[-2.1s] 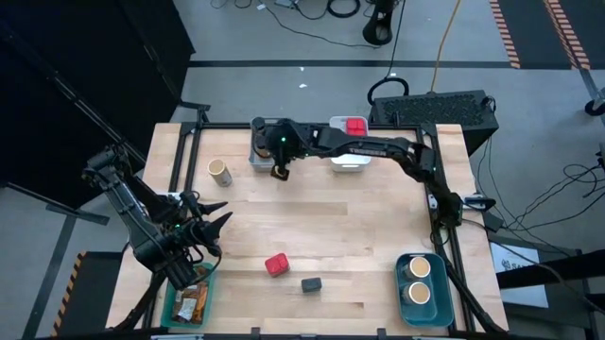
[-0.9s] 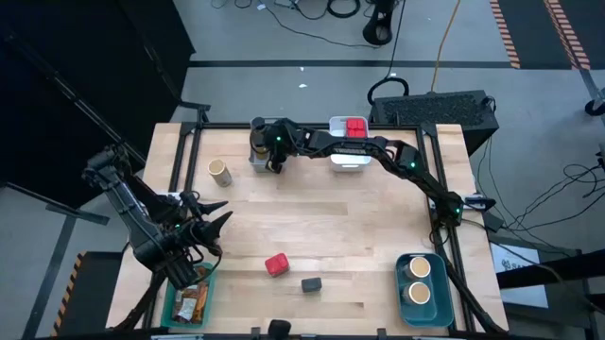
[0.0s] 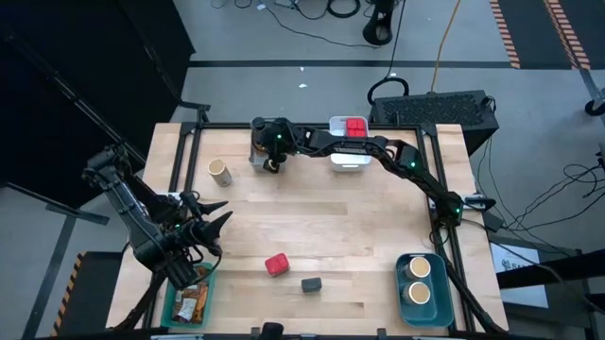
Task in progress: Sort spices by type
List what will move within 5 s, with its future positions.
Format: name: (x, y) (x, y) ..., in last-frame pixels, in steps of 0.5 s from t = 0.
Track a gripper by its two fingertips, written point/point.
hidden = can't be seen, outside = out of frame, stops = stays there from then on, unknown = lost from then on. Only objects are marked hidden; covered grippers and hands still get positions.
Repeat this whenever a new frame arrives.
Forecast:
robot's right gripper: (261, 145)/(261, 145) (261, 140)/(261, 140) (263, 143)/(263, 143) (273, 168)/(273, 168) (285, 212)/(285, 212) (286, 255)/(286, 255) (274, 271)/(271, 255) (274, 274)/(270, 249) (278, 276)/(273, 253) (277, 266)/(275, 253) (297, 221)/(295, 209)

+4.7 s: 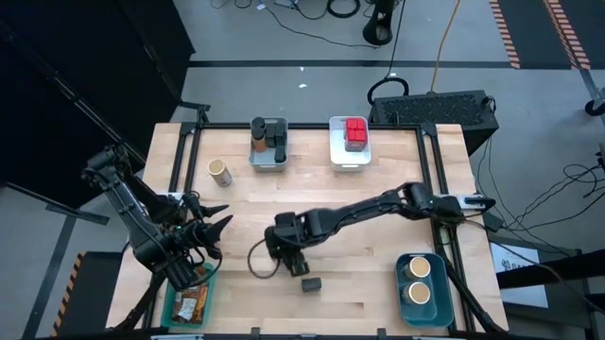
red-lidded spice tin: hidden (312, 183) (341, 151) (350, 144) stops
robot's right gripper: (283, 257)/(280, 245) (306, 199)/(304, 187) (343, 152)/(345, 141) (352, 148)/(355, 137) stops

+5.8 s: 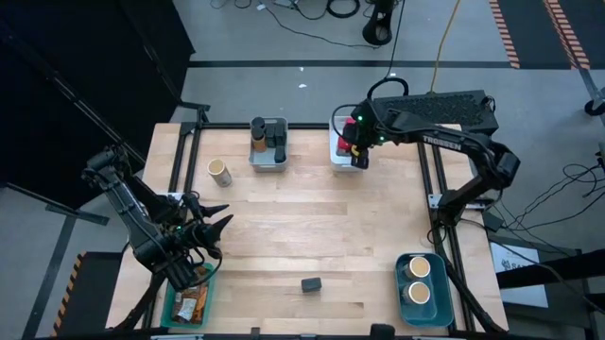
red-lidded spice tin: (347, 145) (348, 144) (348, 144) (349, 144) (349, 148) (350, 152) (351, 151) (353, 152) stops
robot's right gripper: (346, 149)/(348, 138) (347, 147)/(349, 137) (347, 147)/(350, 136) (349, 147)/(352, 137) (348, 152)/(350, 142) (348, 155)/(350, 141) (352, 149)/(354, 134) (340, 139)/(341, 138) (335, 144)/(335, 144) (343, 146)/(343, 146) (347, 147)/(347, 147)

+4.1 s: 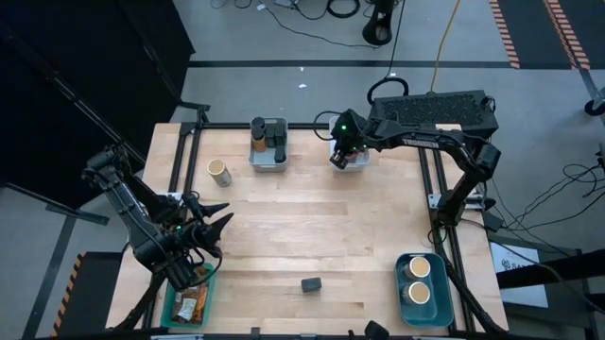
robot's left gripper: (230, 204)/(234, 213) (230, 204)/(234, 213) (230, 204)/(234, 213) (230, 204)/(234, 213) (231, 202)/(235, 211) (248, 193)/(252, 202) (232, 179)/(235, 185) (218, 159)/(224, 167) (211, 158)/(224, 170) (211, 158)/(224, 169) (208, 164)/(221, 175)
robot's right gripper: (337, 144)/(337, 144) (343, 146)/(343, 146) (348, 147)/(348, 147) (345, 137)/(345, 137) (335, 139)/(335, 139) (328, 175)/(328, 175) (333, 181)/(333, 181) (333, 181)/(333, 181) (333, 185)/(333, 185) stops

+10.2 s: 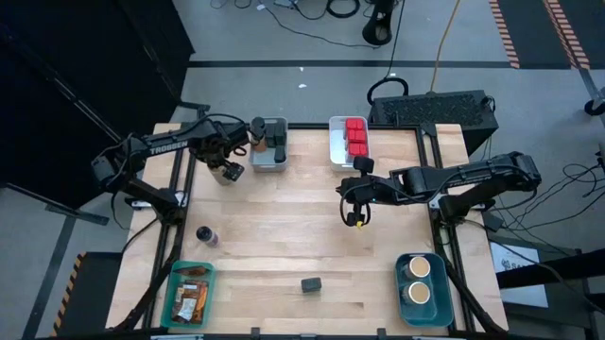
spice jar with tan lid: (221, 172) (236, 179) (250, 187) (265, 195) (284, 220) (299, 227) (308, 232) (313, 235) (315, 237) (316, 235) (318, 233)
robot's left gripper: (211, 163)/(228, 174) (214, 166)/(226, 175) (215, 168)/(225, 181) (256, 179)/(256, 197) (282, 205)/(272, 222) (298, 219)/(287, 231) (311, 221)/(300, 230) (315, 224)/(304, 233) stops
robot's right gripper: (336, 189)/(336, 189) (336, 189)/(336, 189) (336, 189)/(336, 189) (328, 187)/(328, 187) (319, 201)/(319, 200) (318, 226)/(316, 209) (318, 234)/(317, 216) (320, 245)/(316, 228) (321, 249)/(315, 231) (320, 247)/(315, 230) (314, 242)/(310, 223)

